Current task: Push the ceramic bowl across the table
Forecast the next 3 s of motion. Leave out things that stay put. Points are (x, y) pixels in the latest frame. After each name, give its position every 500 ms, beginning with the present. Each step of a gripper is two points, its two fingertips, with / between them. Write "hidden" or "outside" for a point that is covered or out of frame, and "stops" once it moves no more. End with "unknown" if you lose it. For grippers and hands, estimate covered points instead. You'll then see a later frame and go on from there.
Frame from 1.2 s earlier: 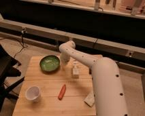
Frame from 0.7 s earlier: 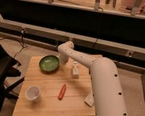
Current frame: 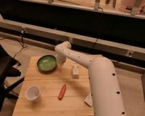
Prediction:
green ceramic bowl: (47, 63) (45, 63) (45, 63) (44, 63) stops
robot's right gripper: (59, 66)/(59, 66) (58, 67)/(57, 66) (57, 67)/(56, 66) (56, 67)/(56, 66) (55, 67)/(55, 66) stops

